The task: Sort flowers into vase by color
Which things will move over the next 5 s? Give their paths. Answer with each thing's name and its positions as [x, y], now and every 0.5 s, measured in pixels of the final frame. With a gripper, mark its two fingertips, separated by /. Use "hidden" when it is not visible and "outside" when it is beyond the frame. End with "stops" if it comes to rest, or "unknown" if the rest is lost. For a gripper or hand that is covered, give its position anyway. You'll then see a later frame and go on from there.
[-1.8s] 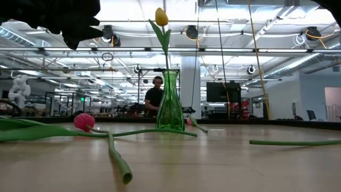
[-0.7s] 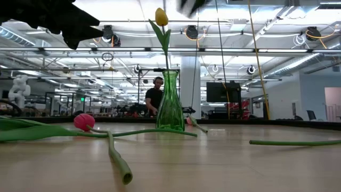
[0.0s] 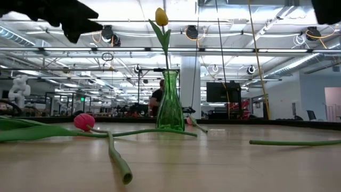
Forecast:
dark pink leafless tulip: [104, 140] [104, 140] [104, 140] [104, 140] [104, 140] [104, 140] [104, 140] [103, 139] [93, 137] [90, 132] [95, 125]
robot's left gripper: [102, 27]/[97, 16] [98, 42]/[96, 33] [111, 59]/[117, 52] [104, 80]/[116, 75] [100, 85]/[115, 80] [85, 88]/[104, 84] [79, 111]/[100, 108] [83, 131]/[105, 128] [82, 132]/[102, 130] [84, 122]/[100, 122] [91, 122]/[108, 120]
robot's right gripper: [326, 26]/[331, 26] [291, 63]/[291, 63] [283, 91]/[283, 91] [269, 82]/[269, 82] [263, 92]/[263, 92] [263, 95]/[263, 95] [263, 95]/[263, 95] [264, 95]/[264, 95] [264, 95]/[264, 95] [266, 95]/[266, 95] [268, 96]/[268, 96]

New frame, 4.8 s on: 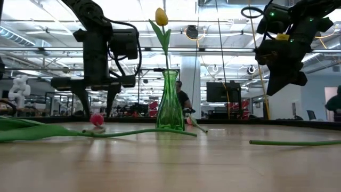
dark pink leafless tulip: [95, 125] [95, 125] [80, 125] [74, 112] [75, 87] [74, 63] [75, 34] [68, 10] hidden hidden hidden
robot's left gripper: [89, 117]/[107, 116] [90, 127]/[107, 126] [100, 127]/[101, 127] [105, 112]/[106, 112] [104, 66]/[105, 66] [101, 51]/[102, 51] outside outside outside outside outside
robot's right gripper: [268, 96]/[268, 96] [268, 95]/[268, 95] [268, 95]/[268, 95] [268, 95]/[268, 95] [268, 96]/[268, 96] [268, 95]/[268, 95] [271, 93]/[271, 93] [273, 93]/[273, 93] [261, 107]/[261, 107] [260, 113]/[260, 113] [257, 111]/[257, 111]

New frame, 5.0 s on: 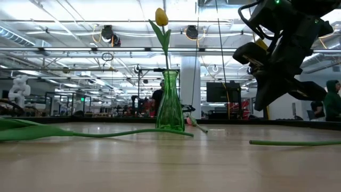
robot's right gripper: [256, 110]/[256, 110] [261, 107]/[261, 107] [263, 106]/[263, 106] [263, 106]/[263, 106] [260, 103]/[260, 103] [258, 102]/[258, 102] [258, 102]/[258, 102] [258, 102]/[258, 102] [257, 101]/[257, 101] stops

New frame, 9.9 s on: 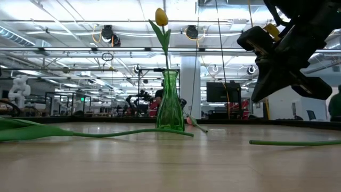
olive green stem with leaves: [296, 143] [296, 143] [296, 143] [296, 143] [296, 143] [296, 143] [296, 143] [294, 141] [281, 134] [277, 132] [277, 132]
light pink tulip with leaves: hidden hidden hidden hidden hidden hidden hidden hidden [283, 132] [235, 41] [215, 11]
robot's left gripper: outside [102, 24]/[101, 18] [90, 16]/[86, 10] [79, 11]/[71, 3] [80, 13]/[74, 5] stops
robot's right gripper: [252, 101]/[252, 101] [243, 99]/[243, 99] [246, 46]/[246, 46] [337, 70]/outside outside outside outside outside outside [226, 22]/[226, 22] outside

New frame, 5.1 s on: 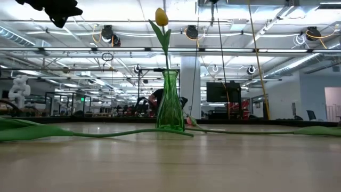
light pink tulip with leaves: [213, 9] [228, 18] [223, 26] [207, 23] [191, 28] [177, 36] [176, 40] [184, 46] [184, 47] [184, 46] [190, 44]
robot's left gripper: [82, 13]/[76, 5] outside [96, 2]/outside [99, 7]/outside [100, 8]/outside [100, 8]/outside [99, 8]/outside [99, 8]/outside [99, 8]/[96, 1] [99, 9]/[96, 1] [98, 13]/[94, 5]
robot's right gripper: [212, 3]/[212, 3] [219, 12]/[219, 12] [236, 37]/[236, 37] [206, 7]/[206, 7] [182, 8]/[182, 8] [173, 29]/[173, 29] [174, 43]/[174, 43] [174, 46]/[176, 50] [178, 43]/[180, 48] [193, 39]/[195, 43] [235, 28]/[237, 31]

